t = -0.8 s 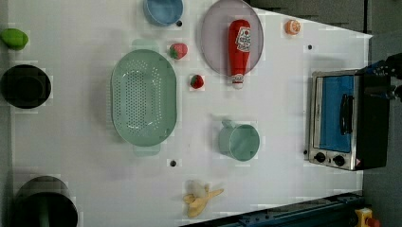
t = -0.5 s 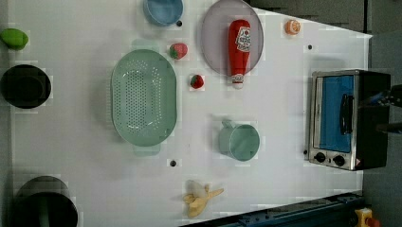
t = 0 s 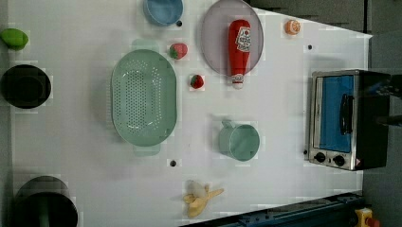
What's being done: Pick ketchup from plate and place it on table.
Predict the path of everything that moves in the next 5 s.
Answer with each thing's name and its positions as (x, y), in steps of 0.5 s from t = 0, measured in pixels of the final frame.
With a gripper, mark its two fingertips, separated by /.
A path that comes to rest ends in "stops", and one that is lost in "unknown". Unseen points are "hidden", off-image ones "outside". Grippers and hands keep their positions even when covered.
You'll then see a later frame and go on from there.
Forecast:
red plush ketchup bottle: (239, 51) (239, 51) (239, 51) (239, 51) (239, 51) (239, 50) (239, 50) (250, 49) (293, 41) (328, 69) (292, 112)
black robot gripper: (361, 93)/(376, 120) (301, 85)/(323, 103) (274, 74)/(295, 88) (248, 63)/(267, 72) (236, 57)/(254, 63) (232, 53)/(250, 58) (228, 49)/(245, 52) (238, 48)/(255, 52) (280, 38)/(298, 44) (314, 63)/(333, 69) (279, 108)/(297, 113)

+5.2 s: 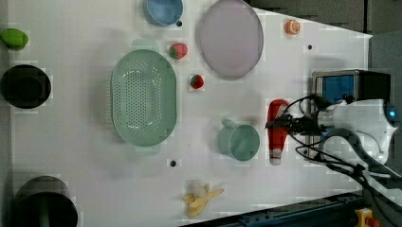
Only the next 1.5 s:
red plush ketchup bottle: (278, 129) (267, 133) (264, 133) (262, 133)
black robot gripper: (266, 126)/(283, 130) (274, 121)/(291, 129) (307, 105)/(323, 121) (340, 89)/(356, 113)

